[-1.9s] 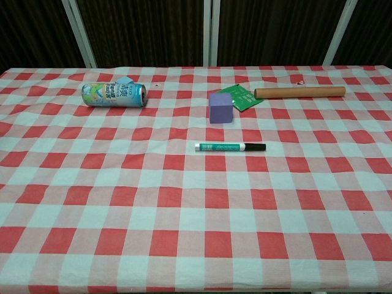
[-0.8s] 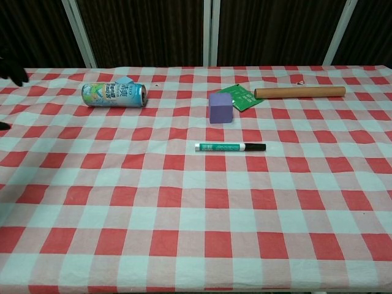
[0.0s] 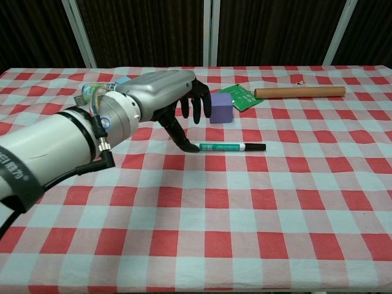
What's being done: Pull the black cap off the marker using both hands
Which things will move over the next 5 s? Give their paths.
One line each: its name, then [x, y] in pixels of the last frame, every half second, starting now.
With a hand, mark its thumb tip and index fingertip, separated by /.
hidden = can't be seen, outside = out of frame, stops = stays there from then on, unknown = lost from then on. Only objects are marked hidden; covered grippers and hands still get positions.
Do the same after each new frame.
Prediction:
green and white marker: [226, 147] [226, 147] [226, 147] [226, 147] [226, 147] [225, 147] [226, 139] [230, 115] [228, 101] [228, 101] [230, 104]
black marker cap: [255, 147] [255, 147] [255, 147] [255, 147] [255, 147] [254, 149] [256, 139] [262, 112] [263, 97] [264, 97] [266, 99]
left robot hand: [197, 150]/[208, 116] [208, 159]/[214, 133] [209, 155]/[216, 134] [205, 154]/[210, 137] [205, 154]/[208, 139] [203, 153]/[206, 141] [206, 148]/[207, 135] [209, 125]/[209, 111] [206, 112]/[205, 99] [205, 112]/[204, 98] [207, 114]/[206, 101]
right robot hand: outside outside outside outside outside outside outside [371, 94]/[367, 78] [321, 96]/[319, 80] [280, 104]/[277, 86] [269, 109]/[267, 92]

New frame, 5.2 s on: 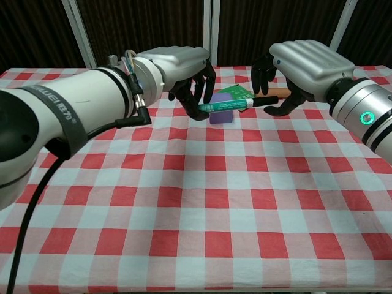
green and white marker: [230, 105] [229, 107] [228, 110] [227, 116] [228, 119] [225, 119] [211, 113] [203, 132] [202, 134] [201, 137] [199, 147]
black marker cap: [266, 101] [264, 103] [264, 106] [262, 113] [263, 118] [267, 119] [280, 117] [303, 135] [288, 148] [266, 137] [265, 136]
left robot hand: [207, 116]/[206, 102] [206, 118]/[205, 104] [204, 121]/[204, 107] [204, 125]/[204, 112] [206, 128]/[205, 115] [202, 128]/[202, 115] [189, 124]/[189, 110] [180, 142]/[181, 129] [179, 143]/[180, 130] [179, 145]/[179, 133] [175, 145]/[179, 130]
right robot hand: [266, 110]/[265, 94] [262, 113]/[263, 98] [259, 114]/[263, 102] [258, 120]/[263, 109] [257, 124]/[266, 114] [261, 124]/[272, 114] [274, 123]/[287, 113] [299, 140]/[310, 130] [295, 153]/[296, 138] [322, 124]/[325, 108] [348, 101]/[353, 82]

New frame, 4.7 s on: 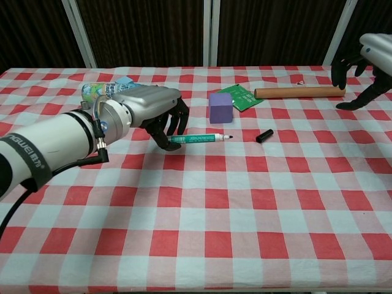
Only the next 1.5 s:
green and white marker: [200, 138] [199, 153] stops
left robot hand: [179, 146]/[179, 134] [172, 144]/[178, 127] [106, 111]/[113, 84] outside
right robot hand: [338, 106]/[342, 88] [355, 97]/[360, 78] [385, 106]/[384, 86] outside

